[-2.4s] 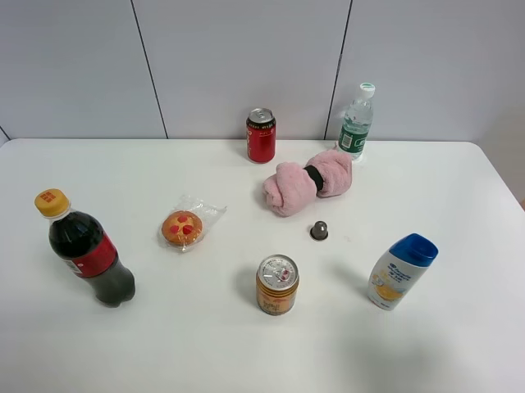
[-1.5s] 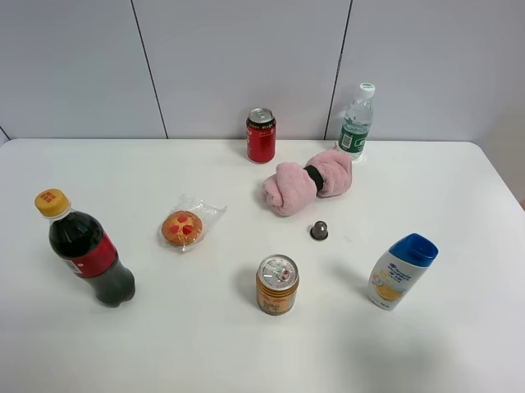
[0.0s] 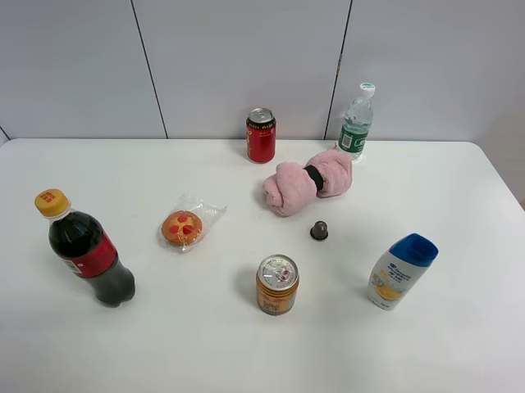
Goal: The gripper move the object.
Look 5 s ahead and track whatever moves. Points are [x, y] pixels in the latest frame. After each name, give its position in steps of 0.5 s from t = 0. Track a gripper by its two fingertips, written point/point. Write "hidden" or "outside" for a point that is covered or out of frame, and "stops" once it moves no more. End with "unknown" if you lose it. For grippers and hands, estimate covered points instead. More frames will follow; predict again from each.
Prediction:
clear water bottle with green label: [357, 123] [357, 123] [357, 123] [357, 123] [357, 123] [357, 123] [357, 123] [356, 122] [356, 122] [360, 115] [361, 88]
black robot gripper: outside outside [390, 142]/[386, 124] [370, 160]/[371, 140] [361, 156]/[363, 137] [351, 152]/[356, 133] [342, 148]/[349, 130] [337, 146]/[346, 128] [332, 144]/[342, 125] [335, 133]/[345, 117] [334, 101]/[345, 88]

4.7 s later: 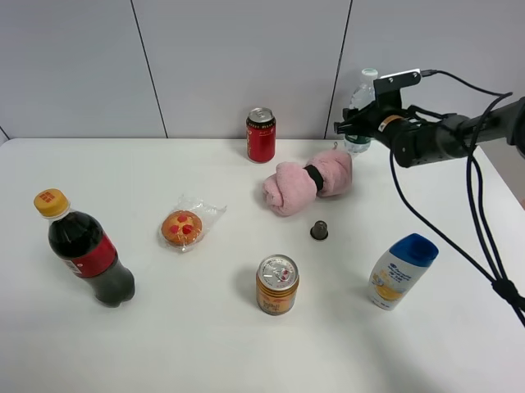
clear water bottle with green label: [362, 112] [354, 74] [331, 43] [304, 22] [242, 27] [211, 69] [193, 108] [192, 134] [192, 146] [195, 148] [196, 149]
black robot gripper: [336, 129]/[346, 114] [325, 86]/[338, 73] [299, 52]/[314, 38] [268, 26]/[287, 16] [208, 41]/[217, 22] [181, 94]/[189, 75] [168, 133]/[176, 114] [170, 163]/[176, 142] [171, 173]/[176, 153] [169, 169]/[168, 150] [168, 160]/[166, 143]

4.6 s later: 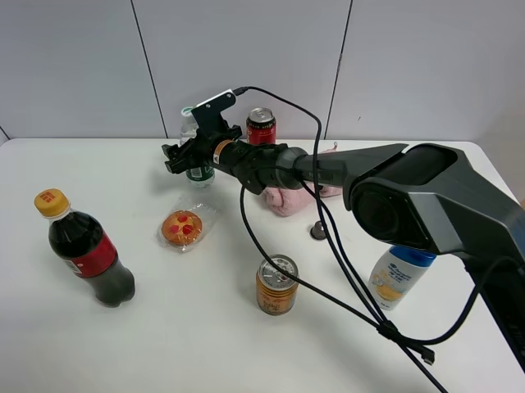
black robot gripper: [168, 168]/[166, 150] [168, 158]/[166, 140] [164, 111]/[166, 94] [196, 91]/[190, 63] [235, 111]/[269, 82] [321, 96]/[377, 77] [433, 57]/[485, 45] [495, 67]/[523, 57] outside outside outside

